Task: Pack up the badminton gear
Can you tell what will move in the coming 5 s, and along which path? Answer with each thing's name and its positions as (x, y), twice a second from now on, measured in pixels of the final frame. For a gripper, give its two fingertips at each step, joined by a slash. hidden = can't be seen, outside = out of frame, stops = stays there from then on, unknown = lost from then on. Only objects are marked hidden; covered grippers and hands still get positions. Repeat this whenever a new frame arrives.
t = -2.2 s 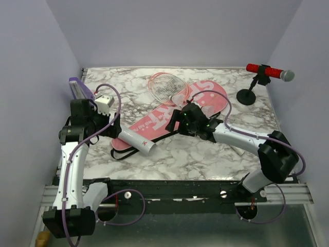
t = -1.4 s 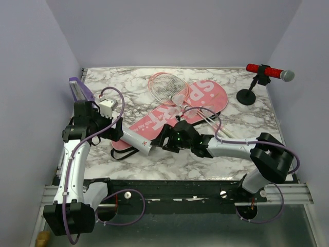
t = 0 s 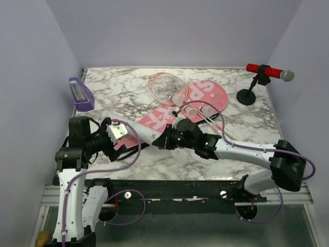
white shuttlecock tube: (134, 128) (141, 137) (145, 144) (145, 149) (145, 151) (143, 157) (143, 161) (144, 159) (144, 155) (144, 148) (141, 153)
white shuttlecock: hidden hidden hidden (203, 134) (203, 134) (203, 134) (203, 134) (203, 134) (203, 134) (203, 134) (196, 130)
robot's left gripper: (118, 131)/(127, 148) (134, 138)/(134, 159) (144, 139)/(143, 158) (145, 139)/(143, 158) (145, 139)/(143, 159) (141, 155)/(140, 170) (141, 157)/(140, 171) (141, 154)/(140, 168) (142, 151)/(142, 165) (140, 144)/(142, 157) (137, 149)/(139, 163)
robot's right gripper: (153, 144)/(153, 144) (169, 153)/(169, 153) (167, 157)/(167, 157) (166, 159)/(166, 159) (167, 160)/(167, 160) (165, 161)/(169, 157) (185, 126)/(197, 124) (194, 113)/(209, 117) (197, 126)/(210, 131) (196, 131)/(205, 135) (196, 130)/(202, 133)

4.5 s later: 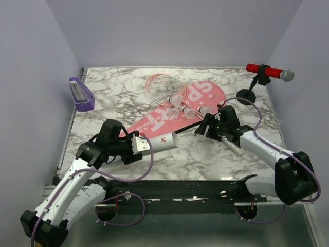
white shuttlecock tube: (144, 147) (141, 153) (141, 156) (143, 155) (146, 149) stops
white shuttlecock: (203, 134) (196, 130) (197, 131) (197, 132) (195, 141) (190, 144) (181, 142) (178, 146) (178, 143) stops
robot's left gripper: (140, 144)/(142, 158) (137, 148)/(139, 162) (138, 152)/(139, 166) (140, 152)/(140, 165) (144, 143)/(145, 156) (145, 139)/(147, 153) (146, 139)/(147, 153) (146, 142)/(147, 156) stops
robot's right gripper: (196, 132)/(206, 135) (196, 131)/(202, 133) (199, 134)/(199, 134) (201, 132)/(201, 132) (203, 143)/(203, 143) (197, 143)/(197, 143) (182, 150)/(182, 150) (179, 142)/(182, 141) (184, 139)/(190, 135) (191, 134)/(198, 131) (181, 137)/(188, 135)

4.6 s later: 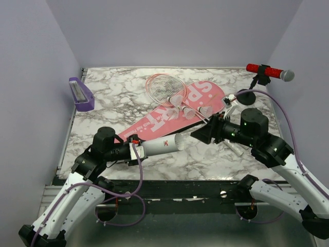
white shuttlecock tube: (146, 148) (146, 147) (146, 147) (145, 152) (143, 154) (141, 154) (140, 154) (140, 154) (140, 154) (142, 152) (143, 149)
robot's left gripper: (147, 143)/(148, 157) (147, 143)/(149, 157) (147, 142)/(149, 156) (145, 146)/(147, 160) (140, 149)/(143, 163) (139, 150)/(142, 164) (139, 149)/(142, 164) stops
robot's right gripper: (191, 133)/(198, 131) (180, 137)/(186, 135) (174, 140)/(180, 138) (189, 119)/(199, 116) (177, 101)/(188, 103) (168, 93)/(177, 97) (168, 99)/(177, 103) (170, 95)/(179, 99) (173, 98)/(182, 102) (171, 101)/(179, 104) (174, 102)/(175, 103)

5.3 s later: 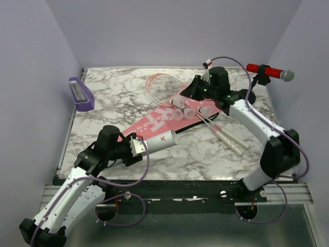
white shuttlecock tube: (143, 148) (143, 141) (142, 138) (143, 133) (141, 140) (141, 139) (141, 138) (141, 144) stops
white shuttlecock: (178, 102) (178, 104) (177, 104) (178, 103) (181, 101) (178, 115) (174, 131) (173, 138) (172, 128) stops
robot's left gripper: (140, 144)/(143, 157) (137, 139)/(141, 152) (137, 136)/(142, 149) (137, 130)/(141, 143) (136, 138)/(139, 151) (135, 132)/(138, 146) (141, 132)/(143, 146) (142, 138)/(143, 152) (143, 135)/(146, 149) stops
robot's right gripper: (181, 94)/(181, 94) (177, 103)/(187, 106) (173, 99)/(183, 102) (174, 101)/(179, 103) (176, 103)/(176, 103) (183, 102)/(183, 102) (175, 137)/(176, 136) (174, 134)/(176, 133) (173, 132)/(176, 130) (180, 119)/(185, 117) (181, 128)/(187, 126)

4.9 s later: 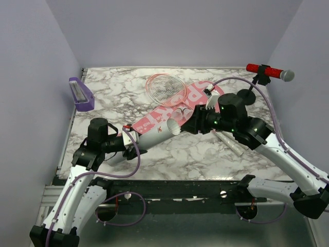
white shuttlecock tube: (142, 142) (142, 142) (142, 142) (143, 143) (142, 143) (141, 145) (140, 146) (139, 146) (139, 146) (138, 147) (140, 143)
white shuttlecock: (188, 113) (188, 113) (188, 113) (188, 113) (188, 113) (188, 113) (188, 113) (189, 110) (189, 106) (190, 102) (189, 116)
robot's left gripper: (145, 137)/(148, 150) (145, 137)/(147, 150) (145, 137)/(147, 151) (145, 138)/(147, 152) (145, 138)/(147, 152) (143, 139)/(146, 152) (140, 140)/(143, 154) (139, 141)/(142, 154) (138, 140)/(141, 153) (137, 142)/(140, 155) (140, 139)/(142, 153)
robot's right gripper: (181, 127)/(187, 126) (184, 126)/(190, 124) (180, 128)/(187, 126) (176, 130)/(182, 128) (171, 126)/(180, 124) (190, 103)/(200, 107) (186, 107)/(193, 113) (186, 107)/(191, 113) (187, 112)/(188, 113) (189, 103)/(189, 103) (193, 120)/(193, 120)

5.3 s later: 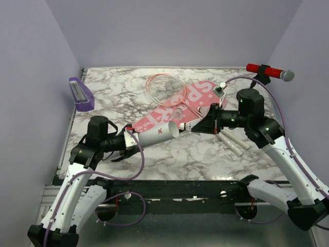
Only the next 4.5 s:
white shuttlecock: (189, 126) (178, 129) (175, 132) (175, 132) (176, 132) (175, 130) hidden hidden hidden hidden
robot's right gripper: (192, 129)/(192, 129) (180, 136)/(180, 136) (172, 135)/(175, 133) (173, 129)/(177, 126) (183, 123)/(191, 119) (176, 131)/(184, 127) (172, 127)/(182, 124) (196, 99)/(209, 102) (204, 109)/(214, 115) (201, 109)/(206, 112)

